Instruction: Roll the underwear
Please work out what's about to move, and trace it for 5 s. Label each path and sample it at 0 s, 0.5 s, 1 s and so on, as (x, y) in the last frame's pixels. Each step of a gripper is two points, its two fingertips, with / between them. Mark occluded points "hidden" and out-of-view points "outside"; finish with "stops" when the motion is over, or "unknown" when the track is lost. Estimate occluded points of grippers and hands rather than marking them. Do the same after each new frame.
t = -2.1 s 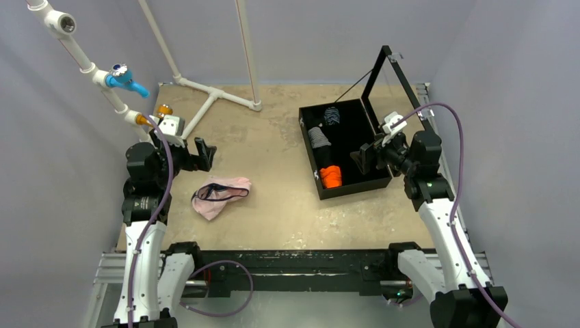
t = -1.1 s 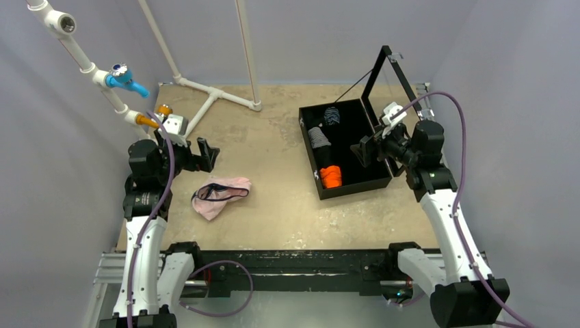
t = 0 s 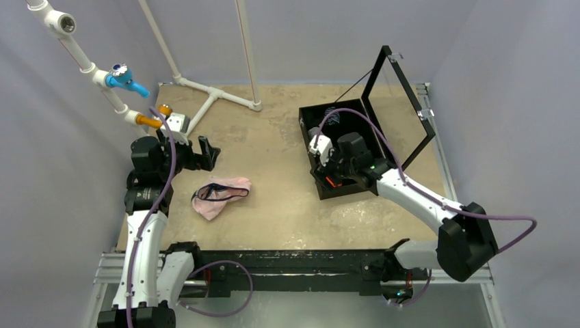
black box with glass lid: (360, 136) (360, 136) (360, 136) (374, 117) (386, 109) (390, 104) stops
robot's left gripper: (193, 144)/(219, 149) (193, 144)/(219, 149) (193, 144)/(219, 149) (193, 144)/(219, 150) (193, 144)/(219, 150) (193, 145)/(219, 150) (201, 154)/(225, 166) (238, 180)/(250, 201) (252, 188)/(253, 189) (290, 174)/(290, 176) (240, 187)/(246, 203)
robot's right gripper: (315, 183)/(323, 170) (315, 186)/(319, 179) (317, 184)/(320, 179) (345, 170)/(348, 168) (378, 167)/(380, 166) (387, 160)/(389, 159) (379, 153)/(394, 144) (362, 151)/(377, 139) (358, 157)/(373, 146) stops

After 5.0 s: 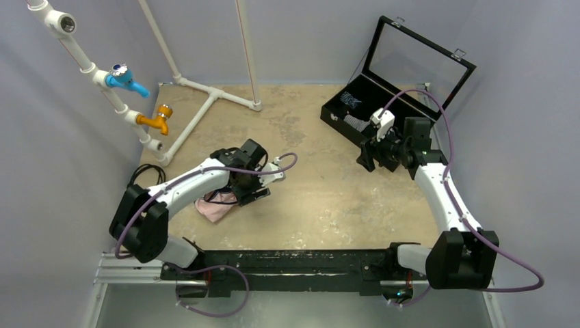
pink underwear with navy trim: (224, 198) (237, 194) (299, 184) (323, 180) (323, 180) (310, 170) (299, 161) (309, 175) (316, 191) (316, 191) (304, 182)
robot's left gripper: (241, 188)/(247, 203) (261, 186)/(261, 186) (305, 154)/(310, 162) (250, 163)/(259, 175) (246, 171)/(254, 182) (235, 164)/(246, 174) (243, 153)/(253, 163) (248, 154)/(257, 165) (247, 166)/(256, 176) stops
robot's right gripper: (357, 160)/(371, 149) (357, 160)/(371, 150) (355, 158)/(369, 146) (325, 178)/(336, 160) (304, 189)/(310, 172) (300, 176)/(301, 173) (290, 141)/(290, 141) (308, 167)/(311, 162) (319, 169)/(328, 156) (299, 189)/(306, 178) (292, 167)/(292, 167)

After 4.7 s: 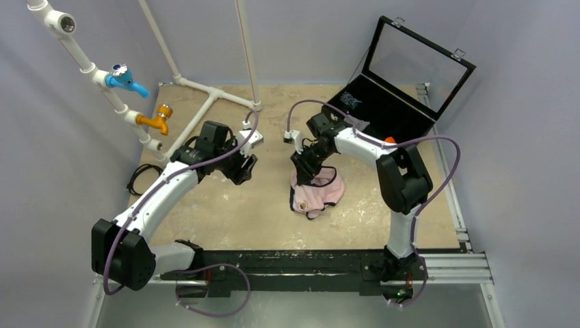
pink underwear with navy trim: (316, 191) (292, 173) (306, 183) (304, 175) (304, 172) (305, 173) (294, 169) (288, 156) (302, 164) (296, 175) (294, 173)
robot's left gripper: (242, 167)/(251, 177) (256, 161)/(264, 170) (273, 152)/(279, 160) (279, 159)/(284, 168) (288, 159)/(292, 162) (292, 160)/(294, 160) (285, 151)/(285, 151) (283, 126)/(283, 126) (286, 169)/(286, 169) (279, 141)/(279, 141) (254, 143)/(266, 145)
robot's right gripper: (298, 184)/(299, 182) (293, 150)/(293, 150) (297, 155)/(297, 155) (302, 149)/(302, 149) (301, 149)/(301, 149) (301, 151)/(301, 151) (305, 152)/(305, 152) (304, 126)/(304, 126) (310, 155)/(310, 155) (303, 149)/(307, 144) (307, 157)/(317, 146)

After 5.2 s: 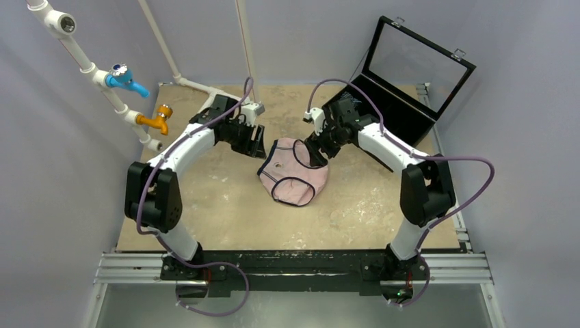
robot's left gripper: (255, 153)/(266, 157) (259, 175)/(267, 176) (271, 179)/(271, 179) (278, 172)/(278, 172) (285, 161)/(285, 161) (287, 152)/(287, 152) (288, 152)/(288, 152) (282, 156)/(284, 154) (263, 164)/(270, 163) (283, 173)/(288, 178) (287, 157)/(293, 167)
robot's right gripper: (310, 165)/(320, 153) (306, 196)/(312, 183) (314, 188)/(315, 185) (313, 176)/(319, 165) (303, 189)/(306, 174) (290, 195)/(295, 180) (288, 186)/(291, 181) (299, 165)/(299, 165) (309, 182)/(309, 182) (307, 176)/(307, 176) (305, 172)/(305, 172)

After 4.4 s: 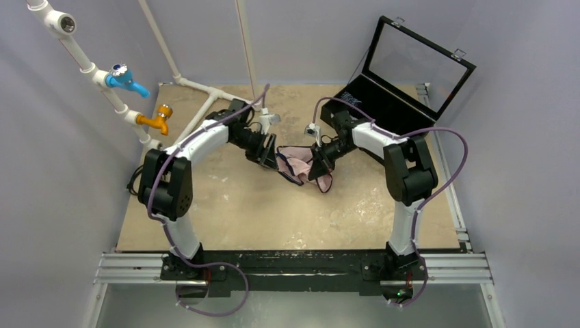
pink underwear with navy trim: (301, 167) (300, 167) (300, 167) (300, 167) (300, 167) (298, 166) (300, 162) (287, 151) (290, 144) (298, 178) (301, 192)
robot's left gripper: (272, 168)/(278, 170) (286, 160)/(292, 168) (293, 160)/(298, 170) (294, 163)/(298, 171) (294, 165)/(295, 167) (295, 166)/(295, 166) (289, 134)/(289, 134) (279, 123)/(279, 123) (299, 168)/(299, 168) (291, 220)/(292, 236) (272, 177)/(280, 188)
robot's right gripper: (308, 179)/(308, 179) (305, 171)/(305, 171) (305, 171)/(305, 171) (306, 170)/(306, 170) (306, 170)/(306, 170) (309, 170)/(311, 168) (322, 149)/(325, 139) (325, 143)/(329, 133) (337, 136)/(345, 128) (336, 152)/(344, 146) (318, 170)/(326, 161)

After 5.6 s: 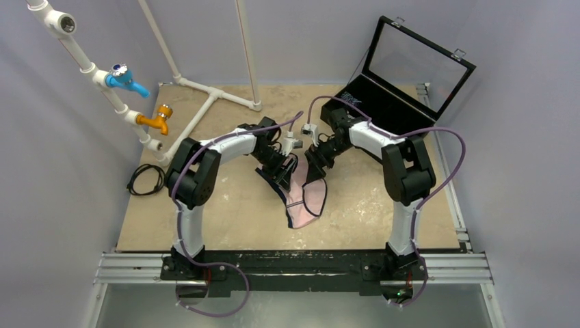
robot's left gripper: (281, 186)/(289, 191) (272, 191)/(281, 194) (264, 200)/(273, 204) (279, 170)/(286, 172) (287, 160)/(293, 156) (305, 159)/(309, 153) (304, 163)/(310, 157) (301, 162)/(309, 157) (301, 162)/(310, 157) (301, 153)/(311, 149) (274, 171)/(284, 171)
robot's right gripper: (306, 182)/(311, 173) (303, 183)/(308, 176) (305, 179)/(313, 170) (306, 178)/(309, 167) (307, 212)/(307, 201) (308, 220)/(307, 205) (304, 231)/(303, 216) (309, 235)/(307, 219) (311, 236)/(310, 219) (308, 205)/(310, 185) (306, 179)/(311, 166)

